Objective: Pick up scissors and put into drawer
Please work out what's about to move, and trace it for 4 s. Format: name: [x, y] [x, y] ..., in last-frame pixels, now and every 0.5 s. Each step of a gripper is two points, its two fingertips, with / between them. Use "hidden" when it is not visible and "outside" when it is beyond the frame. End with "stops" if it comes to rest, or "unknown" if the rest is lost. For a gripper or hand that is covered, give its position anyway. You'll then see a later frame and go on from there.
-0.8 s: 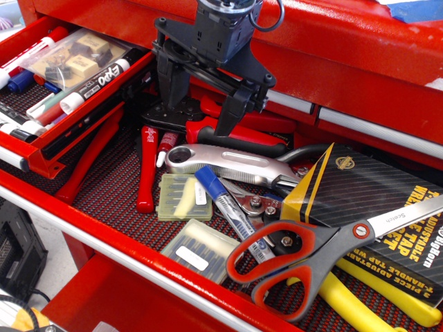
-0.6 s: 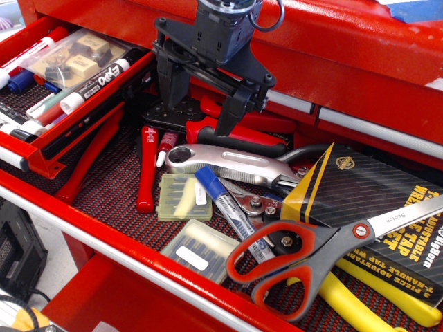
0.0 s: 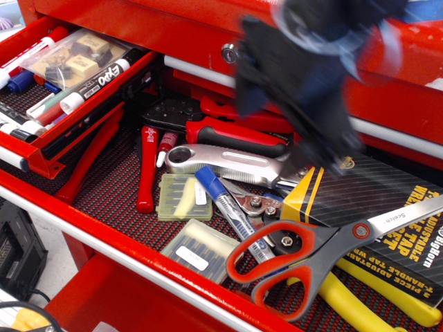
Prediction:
red and gray scissors: [321, 252] [321, 252] [321, 252] [321, 252] [319, 238] [316, 221] [283, 180] [162, 132] [90, 104]
black robot gripper: [243, 116]/[286, 174] [324, 173]/[365, 237] [344, 207]/[380, 270] [344, 225]/[373, 286] [337, 213]/[362, 258] [330, 195]/[350, 221] [305, 156]/[319, 187] [191, 115]/[194, 144] [123, 91]/[119, 119]

